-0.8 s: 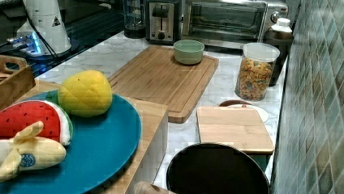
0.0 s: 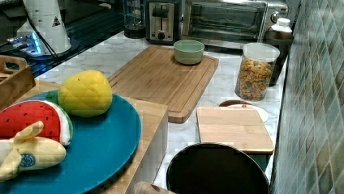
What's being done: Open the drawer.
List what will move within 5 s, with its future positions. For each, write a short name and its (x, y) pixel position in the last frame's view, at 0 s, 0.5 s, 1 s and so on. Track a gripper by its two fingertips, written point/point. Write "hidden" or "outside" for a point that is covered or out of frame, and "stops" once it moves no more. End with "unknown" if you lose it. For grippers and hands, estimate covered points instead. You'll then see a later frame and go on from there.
black robot gripper: outside outside (152, 25)/(171, 20) (128, 46)/(149, 40) (118, 62)/(140, 55) (108, 78)/(131, 69) (99, 87)/(125, 81) (93, 94)/(122, 90) (93, 95)/(122, 94) (94, 97)/(123, 99) (94, 99)/(124, 103)

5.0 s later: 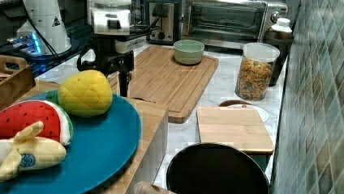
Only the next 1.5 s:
wooden drawer: (82, 134) (91, 118) (100, 103) (108, 87)
black robot gripper: (94, 99)/(124, 103) (106, 88)/(133, 89) (118, 77)/(143, 74) (130, 66)/(152, 60)

